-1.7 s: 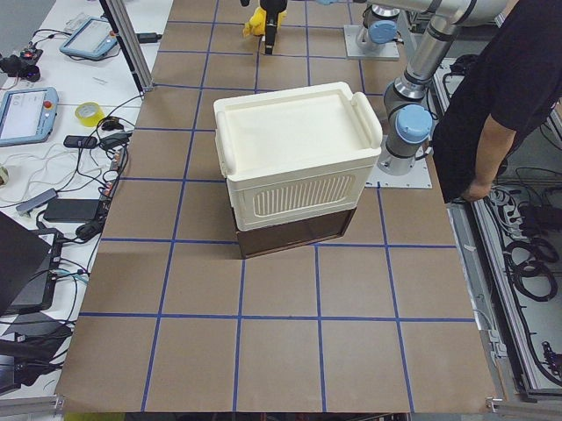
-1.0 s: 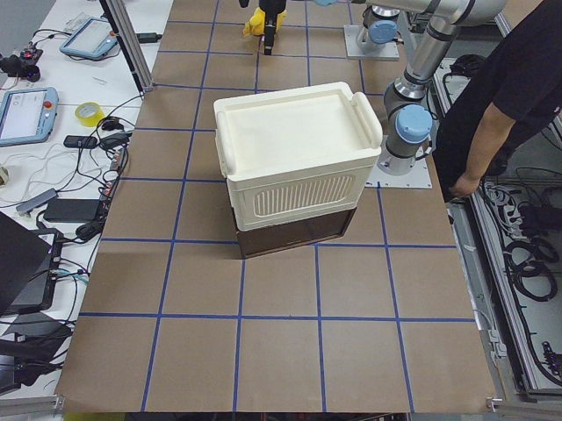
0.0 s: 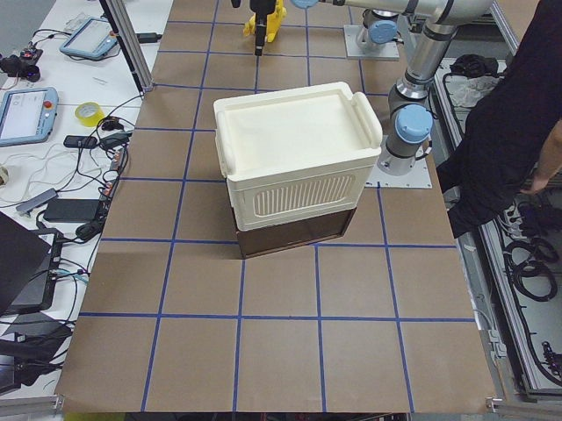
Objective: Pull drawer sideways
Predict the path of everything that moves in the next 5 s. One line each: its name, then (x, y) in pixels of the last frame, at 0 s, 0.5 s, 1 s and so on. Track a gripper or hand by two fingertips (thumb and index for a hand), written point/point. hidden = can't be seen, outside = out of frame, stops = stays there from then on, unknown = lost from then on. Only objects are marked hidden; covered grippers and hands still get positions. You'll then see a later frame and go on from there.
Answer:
black robot gripper: (258, 55)/(259, 49) (260, 76)/(260, 69) (261, 96)/(261, 89) (262, 116)/(262, 108) (262, 135)/(262, 127) (265, 147)/(265, 139) (266, 151)/(266, 144) (265, 153)/(265, 147) stops
human hand on the right: (522, 190)/(525, 195) (518, 215)/(521, 221) (514, 240)/(517, 247) (512, 245)/(515, 252) (513, 228)/(515, 234) (504, 190)/(503, 196) (496, 179)/(496, 184) (490, 183)/(492, 189) (487, 187)/(490, 193) (497, 192)/(499, 197) (506, 196)/(508, 201)

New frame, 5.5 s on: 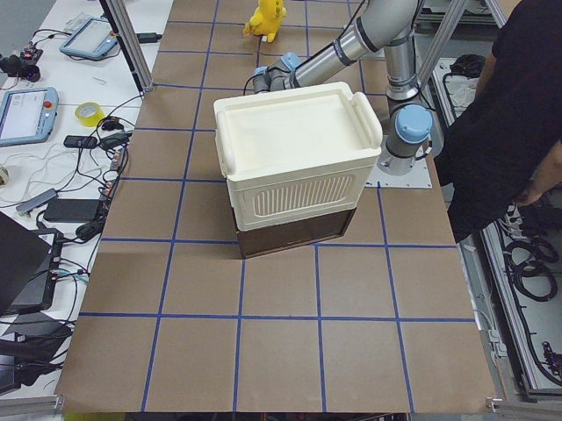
black robot gripper: (266, 153)/(266, 150) (266, 152)/(266, 150) (266, 152)/(266, 149) (267, 149)/(267, 147) (266, 146)/(266, 143) (266, 141)/(266, 139) (265, 137)/(265, 134) (264, 134)/(264, 131) (263, 132)/(263, 129) (263, 131)/(263, 127) (263, 130)/(263, 125)
human hand on the right: (515, 200)/(516, 205) (519, 219)/(521, 225) (523, 238)/(525, 244) (529, 225)/(531, 231) outside outside outside outside outside outside outside

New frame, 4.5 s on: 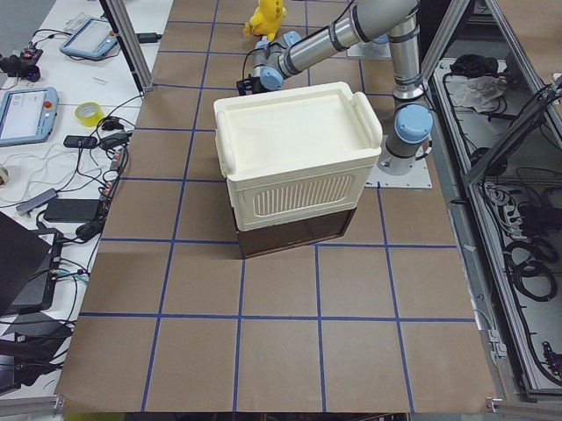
black robot gripper: (263, 131)/(263, 127) (263, 130)/(263, 125) (263, 129)/(263, 122) (261, 124)/(261, 116) (258, 113)/(258, 105) (259, 94)/(259, 87) (261, 74)/(261, 67) (263, 54)/(263, 48) stops
human hand on the left: outside outside outside outside outside outside outside (506, 136)/(501, 144) (492, 135)/(486, 143) (478, 133)/(470, 141) (467, 132)/(457, 140)

